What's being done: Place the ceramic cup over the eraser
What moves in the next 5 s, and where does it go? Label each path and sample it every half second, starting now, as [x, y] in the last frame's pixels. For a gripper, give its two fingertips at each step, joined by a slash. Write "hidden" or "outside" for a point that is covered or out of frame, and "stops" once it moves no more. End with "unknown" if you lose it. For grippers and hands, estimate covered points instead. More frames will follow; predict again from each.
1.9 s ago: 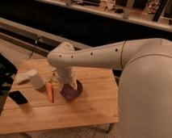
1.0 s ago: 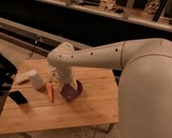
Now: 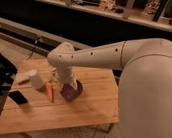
robot's right gripper: [61, 91]/[78, 89] [61, 91]/[78, 89] [61, 91]/[78, 89] [61, 91]/[78, 89] [61, 91]/[78, 89] [61, 91]/[78, 89] [61, 91]/[78, 89] [61, 91]/[78, 89] [61, 91]/[78, 89] [52, 92]/[69, 87] [42, 90]/[58, 82]

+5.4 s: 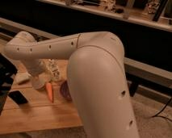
robot's right gripper: [39, 85]/[55, 76] [34, 83]/[49, 73] [30, 80]/[45, 71] [29, 79]/[44, 70] [28, 80]/[43, 71] [28, 80]/[42, 71] [28, 80]/[42, 72] [30, 81]/[44, 73] [36, 79]/[40, 76] [39, 77]/[40, 77] [38, 75]/[39, 75]

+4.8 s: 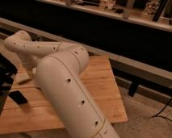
white ceramic cup: [39, 78] [35, 75] [28, 73] [20, 74] [15, 77] [11, 82] [10, 87] [9, 90] [9, 91] [11, 91] [15, 92]
robot's right gripper: [39, 76]/[40, 76] [35, 73]/[36, 72] [29, 71]/[30, 70] [21, 73]/[22, 72] [16, 75]/[17, 74] [10, 80]/[12, 79] [9, 84]/[10, 83] [7, 88]/[9, 87] [6, 89]/[7, 88] [9, 89]/[10, 88] [13, 89]/[14, 88]

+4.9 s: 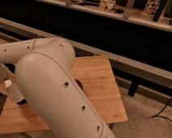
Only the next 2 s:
white ceramic cup: [14, 92] [17, 93] [21, 93] [23, 95] [23, 99]
robot's right gripper: [13, 89]/[14, 88] [16, 90]/[17, 89] [19, 90]/[20, 89] [22, 92]/[23, 91] [21, 97]/[22, 96]

